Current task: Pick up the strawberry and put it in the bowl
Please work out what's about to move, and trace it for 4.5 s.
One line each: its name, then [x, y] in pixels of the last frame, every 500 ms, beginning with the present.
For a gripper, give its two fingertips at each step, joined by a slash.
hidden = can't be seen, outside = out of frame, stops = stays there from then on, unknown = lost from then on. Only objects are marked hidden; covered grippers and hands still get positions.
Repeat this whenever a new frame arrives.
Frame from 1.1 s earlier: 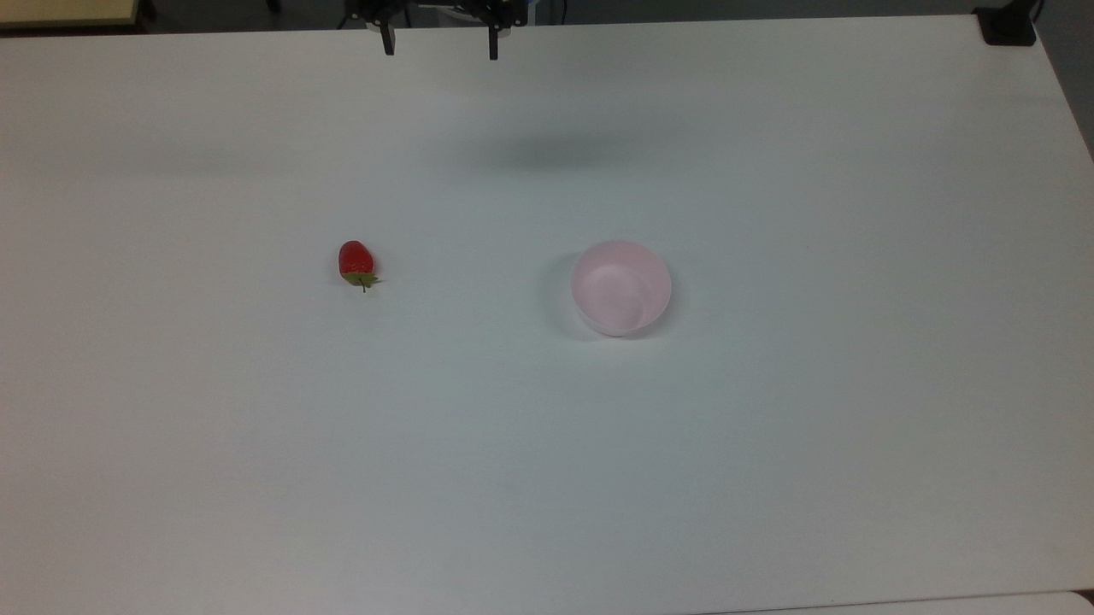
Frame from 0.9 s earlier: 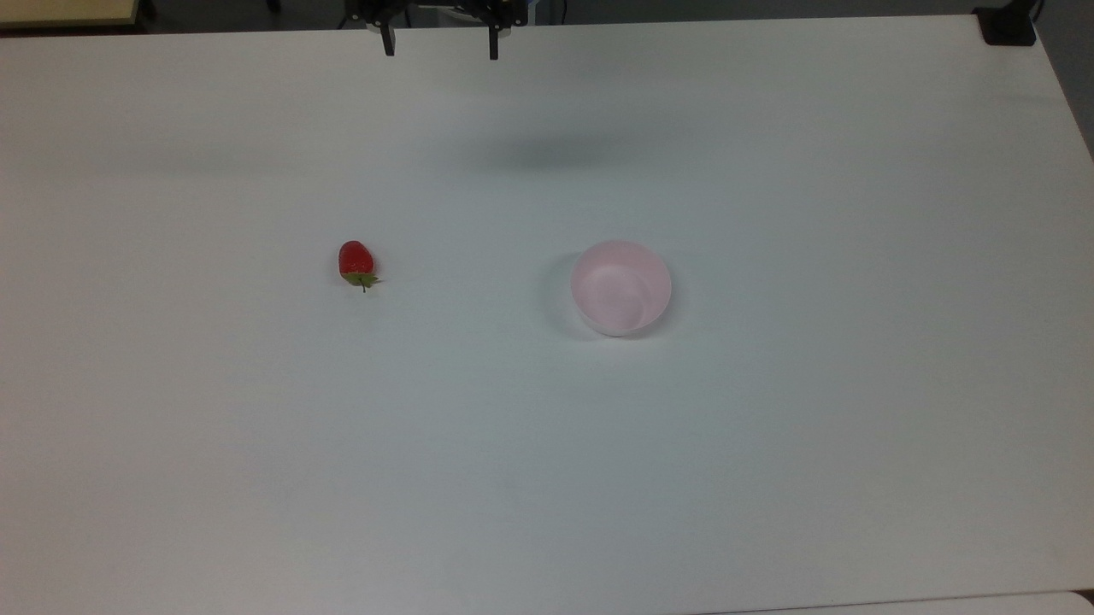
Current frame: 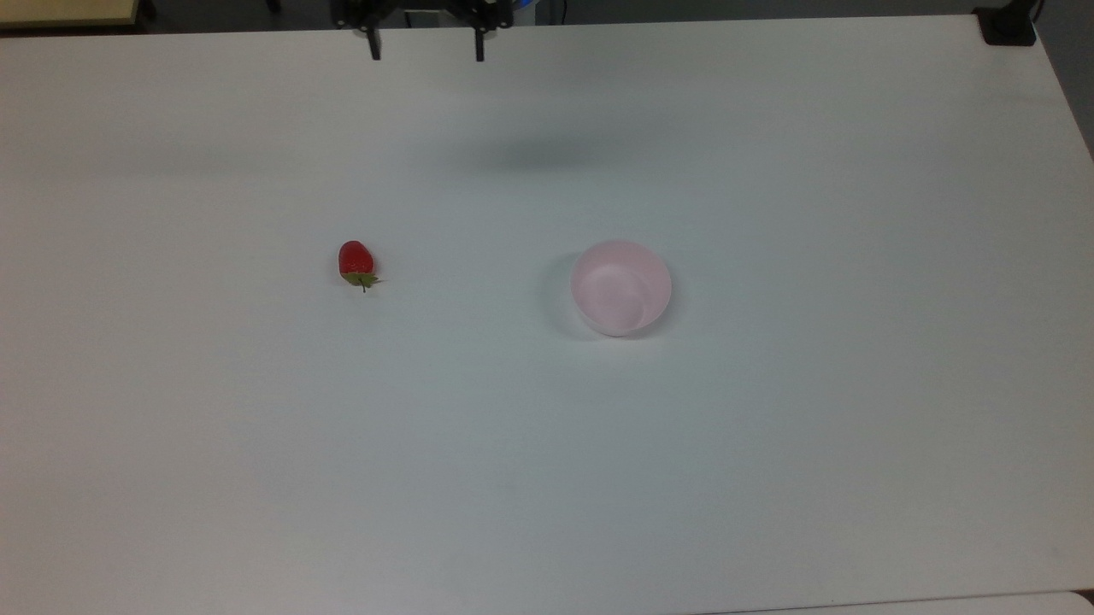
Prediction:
red strawberry: [357, 265] [357, 265] [357, 265] [357, 265] [359, 265] [405, 268] [521, 266] [609, 264] [595, 285] [608, 291]
gripper: [379, 52]/[472, 54] [314, 107]/[403, 103] [317, 240]/[394, 235] [327, 266]/[385, 261] [340, 262]/[380, 258] [369, 267]/[405, 263] [503, 267]/[540, 267] [597, 260]/[633, 262] [593, 270]/[654, 274] [554, 225]/[633, 226]

